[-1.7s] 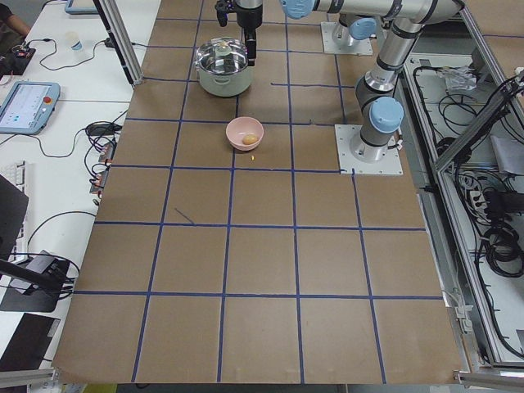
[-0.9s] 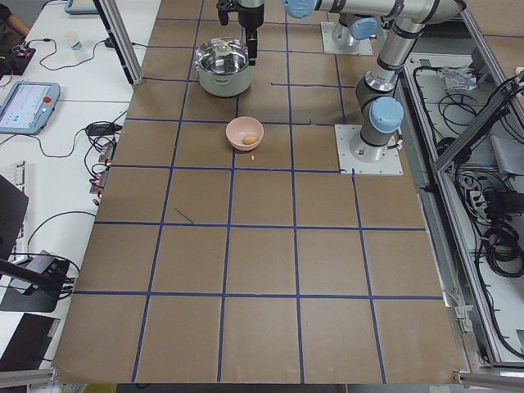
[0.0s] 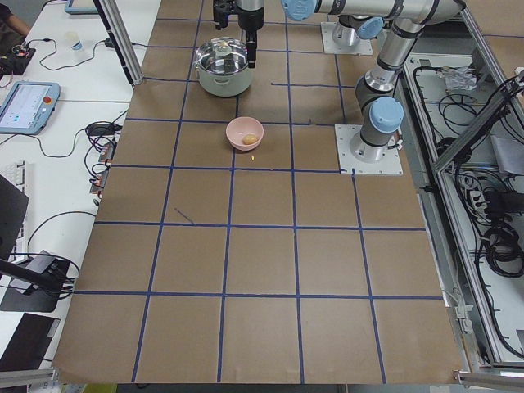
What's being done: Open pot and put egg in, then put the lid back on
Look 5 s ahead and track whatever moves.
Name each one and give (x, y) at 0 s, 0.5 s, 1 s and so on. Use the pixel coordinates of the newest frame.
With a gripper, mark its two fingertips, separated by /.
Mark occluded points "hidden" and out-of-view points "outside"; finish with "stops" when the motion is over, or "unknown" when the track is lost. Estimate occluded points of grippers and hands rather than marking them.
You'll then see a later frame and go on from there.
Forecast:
glass pot lid: (223, 54) (223, 54) (223, 54) (223, 54) (222, 48) (222, 41) hidden hidden hidden hidden hidden
robot's left gripper: (251, 69)/(251, 53) (242, 93)/(244, 77) (243, 117)/(245, 100) (249, 128)/(251, 111) (248, 134)/(250, 117) (247, 138)/(249, 121) (247, 140)/(249, 123) (247, 142)/(249, 125) (246, 144)/(248, 128) stops
robot's right gripper: (219, 32)/(221, 21) (222, 49)/(224, 37) (220, 54)/(222, 42) (220, 56)/(222, 45) (221, 55)/(222, 48) (220, 42)/(221, 35) (234, 1)/outside outside stops

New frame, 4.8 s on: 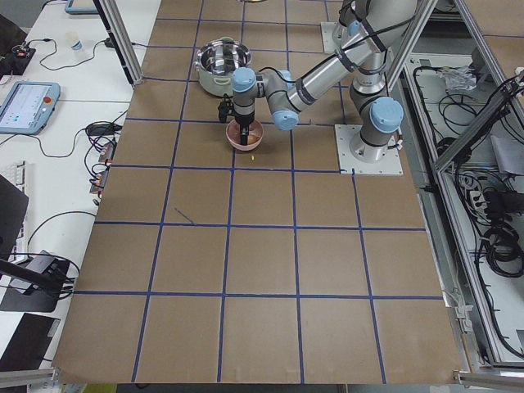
brown egg: (250, 139) (251, 139) (251, 138) (252, 138) (252, 138) (253, 137) (254, 137) (253, 134) (247, 119) (240, 104) (233, 83)
robot's left gripper: (245, 145)/(246, 129) (248, 144)/(248, 128) (249, 144)/(248, 128) (249, 144)/(248, 128) (249, 144)/(248, 129) (250, 143)/(249, 133) (251, 142)/(250, 134) (251, 141)/(250, 133) (249, 134)/(248, 125) (239, 113)/(238, 105) (230, 82)/(230, 74)

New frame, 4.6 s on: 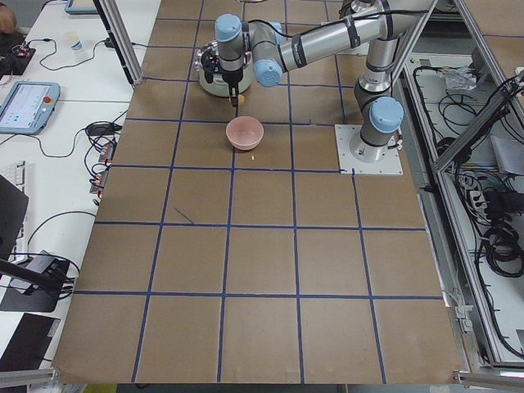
brown egg: (238, 100) (232, 77) (227, 62) (226, 66) (225, 69) hidden hidden hidden hidden hidden hidden
robot's left gripper: (236, 105)/(235, 97) (230, 78)/(230, 69) (223, 67)/(222, 60) (220, 67)/(218, 60) (220, 72)/(218, 66) (222, 75)/(220, 69) (221, 75)/(219, 69) (218, 70)/(217, 59) (216, 69)/(214, 56) (231, 72)/(229, 58) (250, 67)/(247, 50)
robot's right gripper: outside outside outside outside outside outside outside outside outside (225, 15)/(227, 9) (221, 41)/(223, 34)

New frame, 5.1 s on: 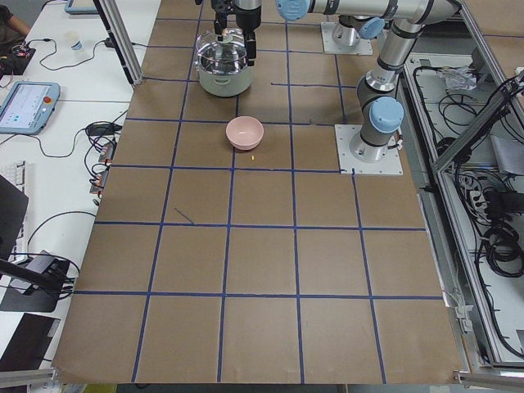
robot's right gripper: (221, 43)/(223, 36) (220, 49)/(222, 42) (219, 49)/(221, 43) (219, 52)/(221, 45) stops

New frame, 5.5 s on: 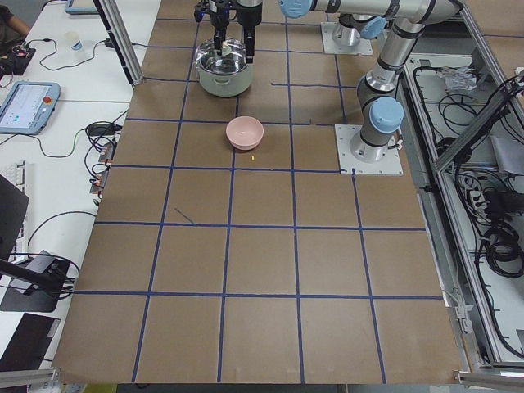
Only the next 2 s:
robot's right gripper: (220, 56)/(224, 45) (220, 50)/(224, 38) (232, 15)/(234, 4) outside outside

